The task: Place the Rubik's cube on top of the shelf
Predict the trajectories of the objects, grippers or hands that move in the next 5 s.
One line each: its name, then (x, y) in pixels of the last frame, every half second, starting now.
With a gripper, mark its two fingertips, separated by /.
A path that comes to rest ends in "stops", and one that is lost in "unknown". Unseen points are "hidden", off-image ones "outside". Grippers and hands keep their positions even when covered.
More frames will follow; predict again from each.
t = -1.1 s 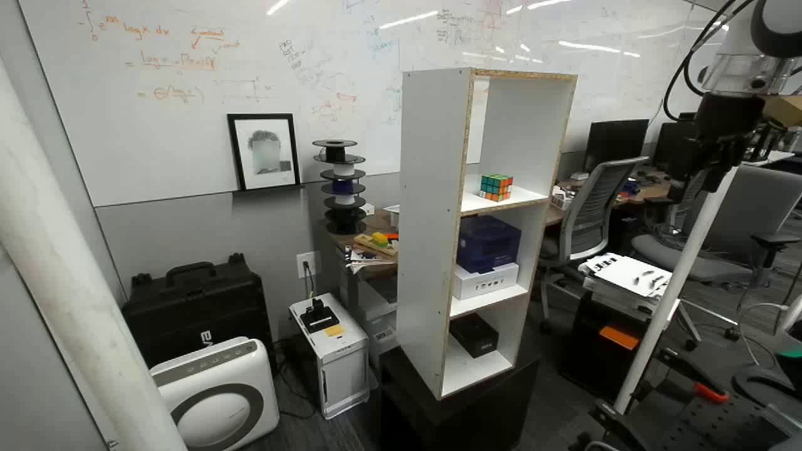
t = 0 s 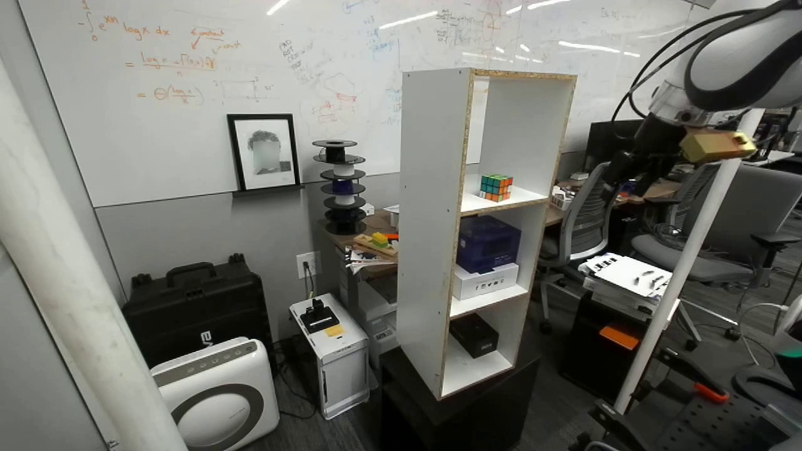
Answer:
Rubik's cube: (496, 188) (496, 188) (496, 188) (497, 188) (501, 187) (518, 187) (554, 189) (565, 143) (563, 83) (555, 39) (525, 58)
gripper: (635, 195)/(605, 201) (563, 200)/(537, 205) (523, 178)/(495, 179) (518, 181)/(491, 183) (504, 191)/(486, 191) (523, 192)/(505, 192) (561, 200)/(540, 200) (570, 150)/(547, 144) (577, 78)/(551, 65) (564, 52)/(539, 39) (539, 62)/(506, 47)

